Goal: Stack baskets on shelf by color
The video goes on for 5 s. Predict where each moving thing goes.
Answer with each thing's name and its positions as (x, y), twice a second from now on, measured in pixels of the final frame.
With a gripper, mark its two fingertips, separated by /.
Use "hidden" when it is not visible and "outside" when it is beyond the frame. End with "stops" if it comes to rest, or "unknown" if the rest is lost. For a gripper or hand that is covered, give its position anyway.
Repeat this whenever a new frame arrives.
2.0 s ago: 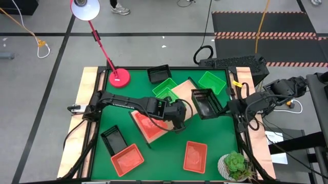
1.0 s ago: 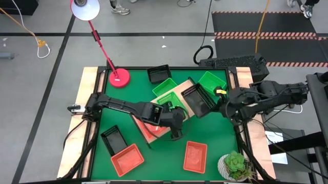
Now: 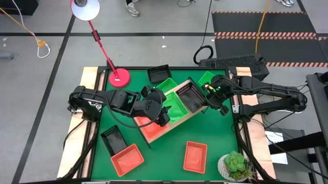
robot's left gripper: (166, 99)/(171, 107) (166, 98)/(171, 106) (166, 99)/(171, 107) (147, 124)/(152, 132) (122, 164)/(121, 175) (122, 170)/(115, 178) (117, 166)/(112, 170) (118, 172)/(118, 173) (120, 172)/(120, 172) (116, 172)/(110, 179) (119, 174)/(115, 178)
robot's right gripper: (202, 105)/(202, 105) (201, 103)/(201, 103) (201, 103)/(200, 101) (205, 101)/(204, 98) (208, 100)/(207, 97) (209, 107)/(208, 104) (199, 108)/(198, 106) (192, 104)/(192, 104) stops

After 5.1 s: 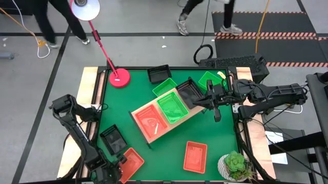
red plastic basket: (128, 166) (133, 167) (141, 156) (148, 134) (153, 121) stops
robot's left gripper: (118, 175)/(116, 177) (120, 177)/(120, 178) (133, 160)/(133, 160) (149, 124)/(149, 124) (152, 121)/(152, 121) (150, 122)/(150, 122) (150, 121)/(150, 121) (153, 124)/(153, 125) (152, 124)/(155, 129) (154, 124)/(156, 129) (158, 127)/(159, 129)
robot's right gripper: (193, 103)/(193, 103) (193, 103)/(193, 103) (193, 105)/(193, 105) (199, 104)/(199, 104) (201, 103)/(201, 103) (200, 98)/(200, 98) stops

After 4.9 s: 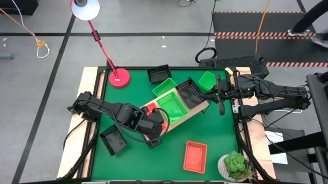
green plastic basket: (212, 83) (212, 83) (212, 83) (212, 83) (212, 83) (212, 83) (212, 83) (215, 75) (213, 58) (198, 42) (169, 61)
robot's left gripper: (158, 127)/(159, 130) (158, 127)/(158, 127) (148, 107)/(148, 107) (145, 104)/(146, 105) (146, 111)/(147, 112) (147, 107)/(148, 108) (147, 105)/(148, 106) (147, 109)/(147, 110) (146, 110)/(146, 111) (141, 104)/(141, 105) (133, 103)/(133, 104)
robot's right gripper: (200, 96)/(200, 96) (200, 97)/(200, 97) (204, 94)/(204, 94) (219, 85)/(219, 85) (219, 84)/(222, 85) (218, 87)/(223, 90) (218, 90)/(221, 93) (222, 87)/(222, 87) (224, 64)/(224, 64) (207, 48)/(207, 48) (176, 50)/(176, 50)

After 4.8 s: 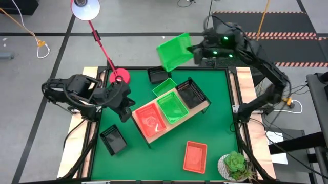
green plastic basket: (175, 52) (160, 76) (170, 93) (172, 103) (175, 108) (177, 108) (177, 107) (176, 107) (175, 107) (173, 106) (172, 107)
robot's left gripper: (135, 103)/(136, 104) (131, 108)/(131, 108) (131, 108)/(131, 109) (132, 109)/(133, 109) (137, 110)/(137, 111) (138, 106)/(139, 107) (138, 103)/(139, 104) (138, 103)/(139, 104) (139, 96)/(140, 96) stops
robot's right gripper: (187, 48)/(187, 48) (168, 64)/(168, 64) (172, 79)/(172, 78) (170, 93)/(170, 93) (171, 94)/(171, 94) (172, 96)/(172, 95) (171, 94)/(170, 92) (176, 97)/(174, 92) (185, 102)/(185, 101) (182, 103)/(182, 103) (181, 101)/(181, 101)

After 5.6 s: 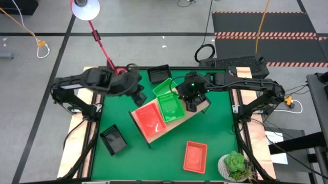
green plastic basket: (166, 89) (166, 89) (166, 89) (166, 89) (166, 89) (166, 89) (165, 88) (163, 82) (158, 73) (157, 67) (159, 65)
robot's left gripper: (143, 87)/(144, 88) (158, 88)/(158, 89) (160, 96)/(161, 97) (156, 90)/(156, 91) (154, 85)/(156, 86) (153, 87)/(156, 90) (153, 88)/(156, 90) (152, 90)/(153, 91) (146, 76)/(146, 76) (149, 74)/(149, 74) (150, 71)/(150, 71)
robot's right gripper: (178, 99)/(178, 99) (189, 100)/(189, 100) (192, 100)/(192, 100) (192, 101)/(192, 101) (193, 107)/(193, 107) (193, 107)/(193, 107) (193, 106)/(193, 106) (193, 106)/(193, 106) (188, 87)/(188, 86) (169, 73)/(172, 69) (171, 66)/(174, 64)

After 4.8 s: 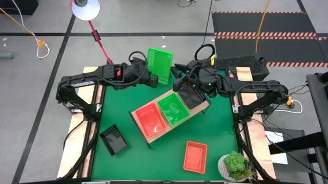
green plastic basket: (159, 66) (159, 64) (160, 65) (164, 64) (172, 71) (175, 96) (174, 103) (172, 107) stops
robot's left gripper: (151, 72)/(151, 72) (150, 70)/(150, 70) (151, 71)/(151, 71) (155, 74)/(161, 78) (143, 74)/(151, 81) (135, 73)/(141, 78) (137, 77)/(142, 82) stops
robot's right gripper: (171, 68)/(175, 65) (171, 64)/(175, 62) (170, 63)/(172, 62) (173, 59)/(173, 59) (183, 64)/(183, 64) (180, 87)/(180, 87) (178, 94)/(178, 94) (177, 98)/(177, 98) (179, 96)/(179, 96) (179, 97)/(181, 97) (186, 106)/(188, 106)

